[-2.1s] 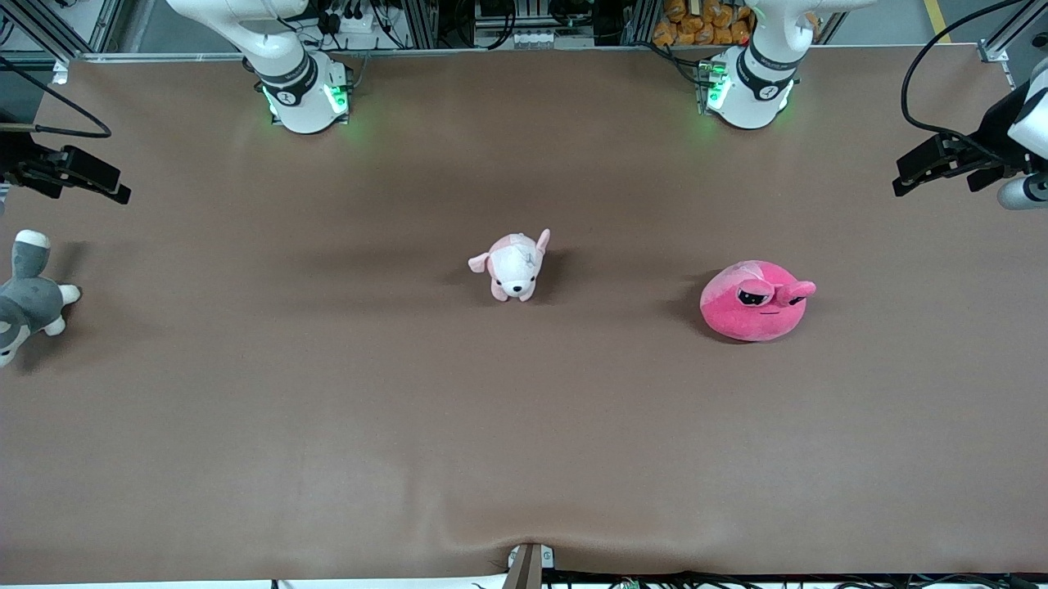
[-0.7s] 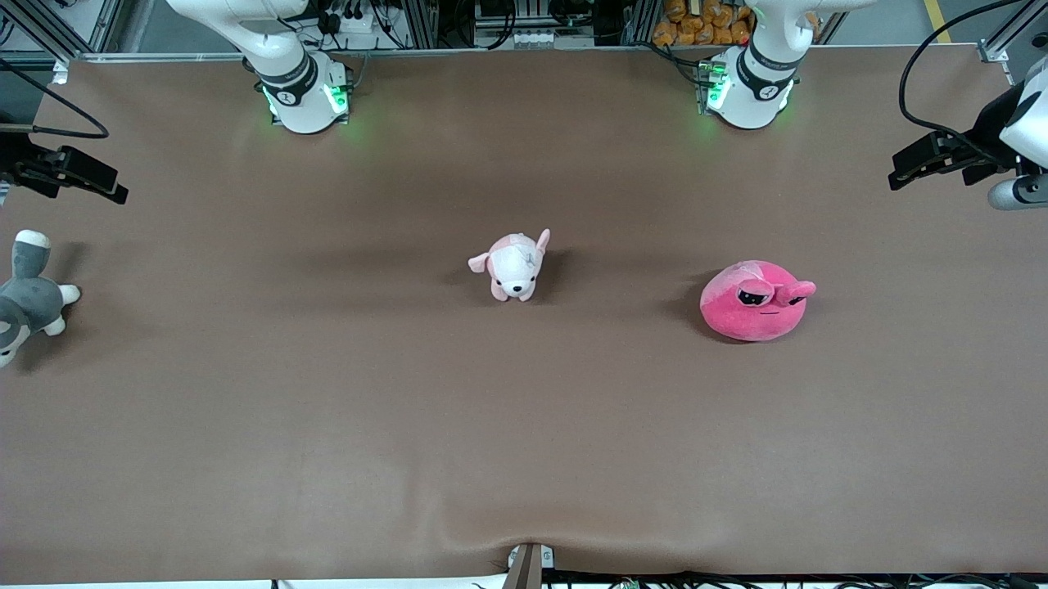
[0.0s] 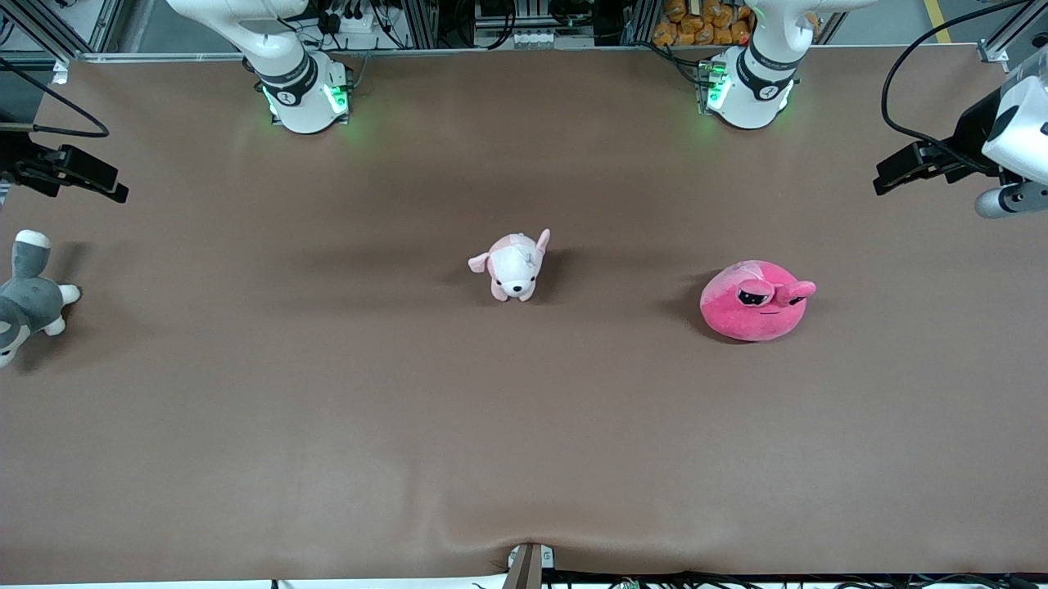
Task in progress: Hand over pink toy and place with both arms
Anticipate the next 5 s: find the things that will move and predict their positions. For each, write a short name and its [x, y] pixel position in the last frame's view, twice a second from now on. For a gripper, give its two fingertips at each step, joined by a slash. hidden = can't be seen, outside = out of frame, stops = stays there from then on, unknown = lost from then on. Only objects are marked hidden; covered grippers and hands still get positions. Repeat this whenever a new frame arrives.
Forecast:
robot's left gripper: [882, 192]/[948, 179] [872, 202]/[932, 180] [864, 227]/[914, 201] [863, 238]/[905, 207] [853, 254]/[885, 215] [847, 261]/[874, 218] [844, 264]/[866, 218] [843, 275]/[855, 224] [851, 284]/[861, 232] stops
robot's right gripper: [60, 191]/[123, 196] [59, 190]/[122, 196] [53, 190]/[117, 196] [46, 188]/[111, 194] [42, 187]/[106, 194] [33, 187]/[99, 193] [32, 187]/[98, 193] [33, 187]/[99, 193] [34, 187]/[100, 193] [28, 187]/[94, 192] [24, 186]/[90, 192]

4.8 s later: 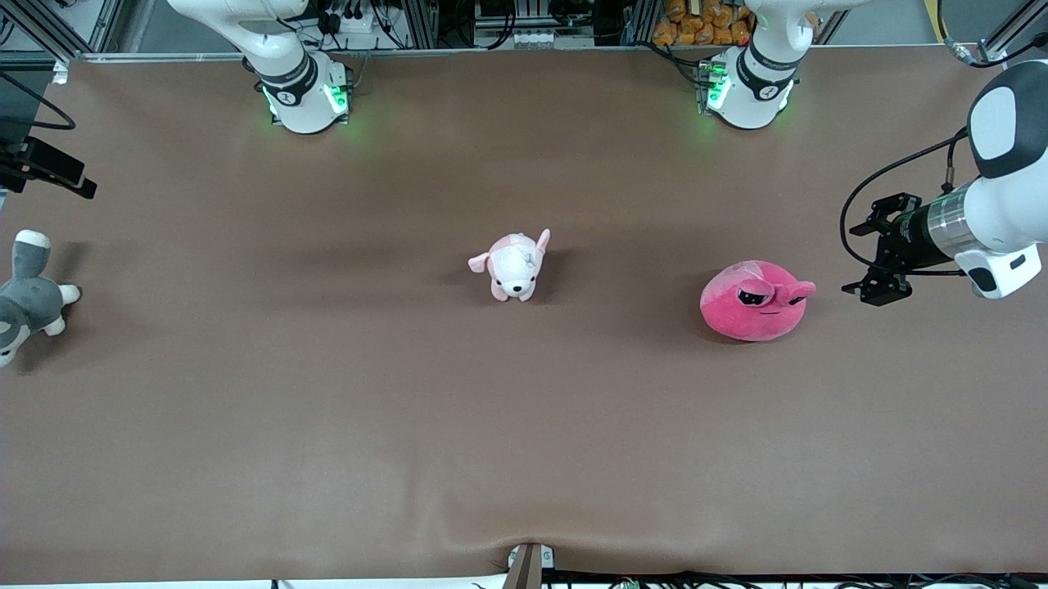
robot's left gripper: [850, 286]/[857, 232] [844, 291]/[847, 237] [844, 293]/[845, 239] [828, 297]/[829, 245] [813, 306]/[815, 255] [808, 310]/[810, 261] [814, 311]/[815, 262] [810, 313]/[811, 266] [797, 305]/[798, 275] [791, 293]/[792, 285] [791, 269]/[792, 263]

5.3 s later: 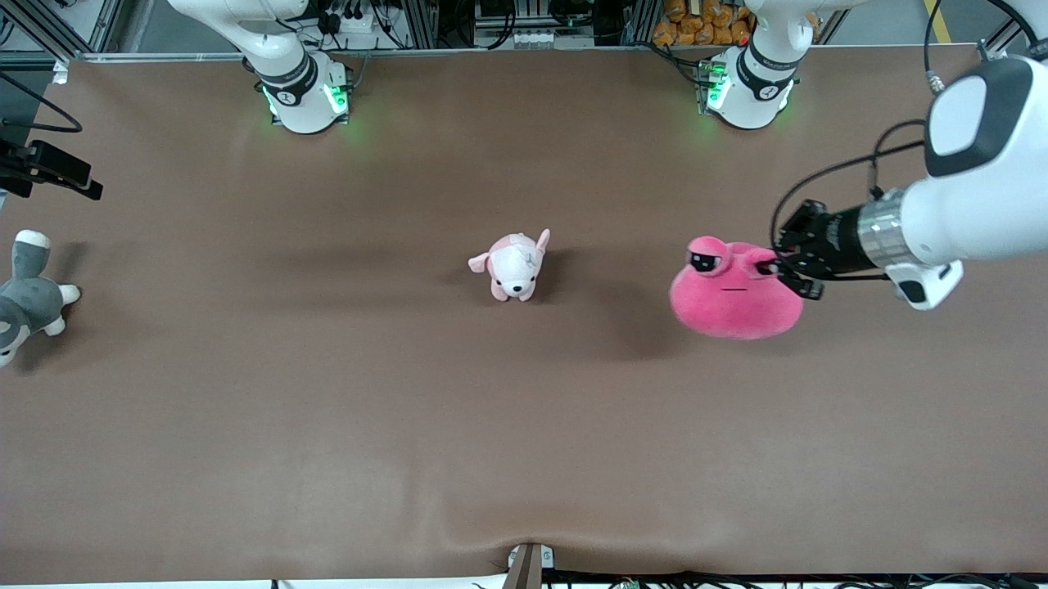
pink round plush toy: [737, 291] [666, 259] [597, 256] [528, 254] [466, 252] [434, 250] [419, 250] [414, 249] [414, 250] [414, 245] [405, 249]
robot's left gripper: [763, 260]/[763, 254] [688, 228]/[688, 221] [606, 215]/[605, 208] [531, 221]/[528, 213] [478, 209]/[476, 201] [442, 210]/[440, 203] [426, 212]/[424, 205] [422, 210]/[420, 203] [423, 212]/[421, 204] stops
robot's right gripper: [31, 191]/[97, 193] [36, 193]/[102, 195] [54, 194]/[116, 201] [136, 194]/[179, 224] [216, 183]/[252, 225] [264, 175]/[290, 224] [318, 172]/[338, 226] [357, 209]/[371, 265] [364, 206]/[377, 259] [373, 225]/[378, 242] [374, 230]/[376, 238]

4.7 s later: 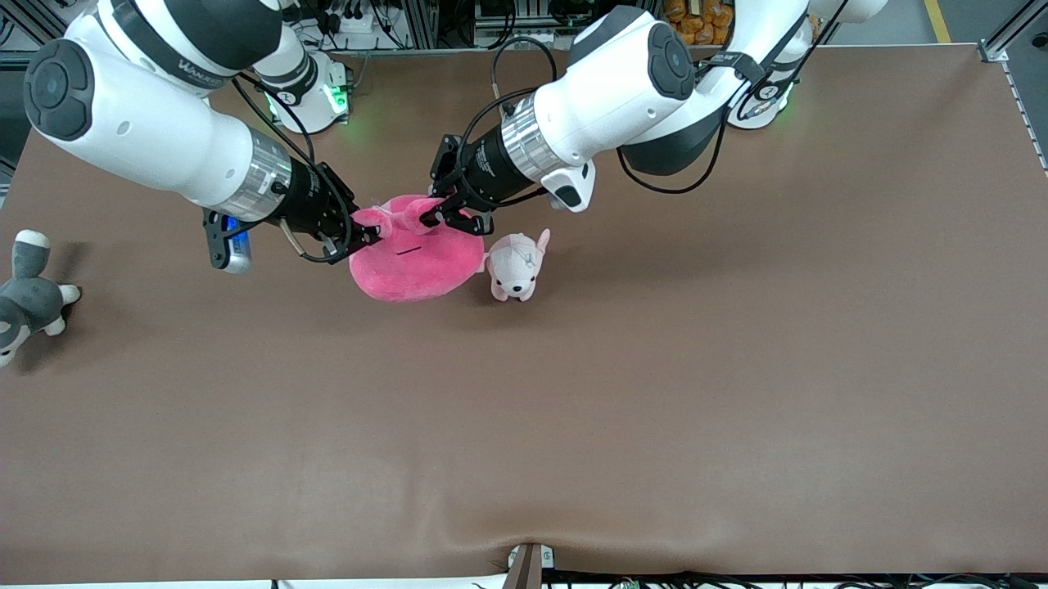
pink round plush toy: [414, 249] [397, 249] [315, 256] [244, 268] [200, 294] [204, 323] [214, 333] [219, 337] [221, 339] [229, 349] [228, 354]
robot's left gripper: [424, 213]/[422, 206] [431, 227]/[422, 199] [497, 257]/[477, 195] [620, 302]/[614, 240] [721, 297]/[744, 245] [805, 288]/[857, 254] [884, 267]/[947, 244] [917, 219]/[986, 201] [913, 198]/[980, 181] [904, 193]/[972, 177] [885, 190]/[954, 179]
robot's right gripper: [374, 228]/[377, 239] [371, 230]/[374, 238] [289, 234]/[293, 241] [188, 248]/[193, 254] [147, 283]/[152, 288] [152, 316]/[156, 321] [151, 324]/[154, 329] [175, 327]/[179, 332] [179, 330]/[182, 335] [188, 339]/[197, 352] [146, 332]/[183, 361]

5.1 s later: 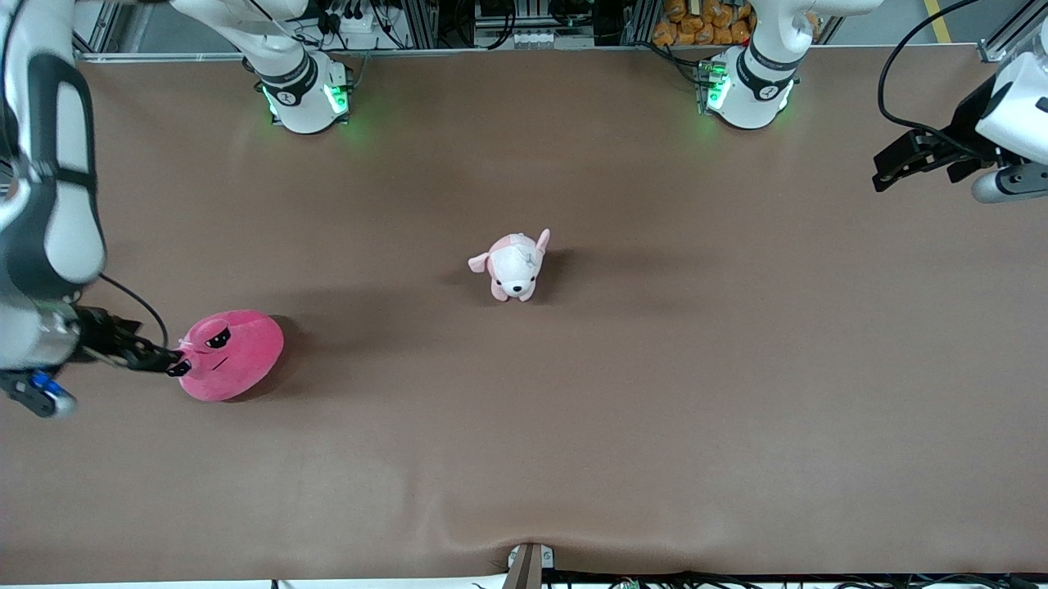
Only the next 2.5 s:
robot's right gripper: [133, 327]/[174, 354] [60, 261]/[115, 271] [56, 182]/[118, 185] [70, 179]/[134, 180] stops

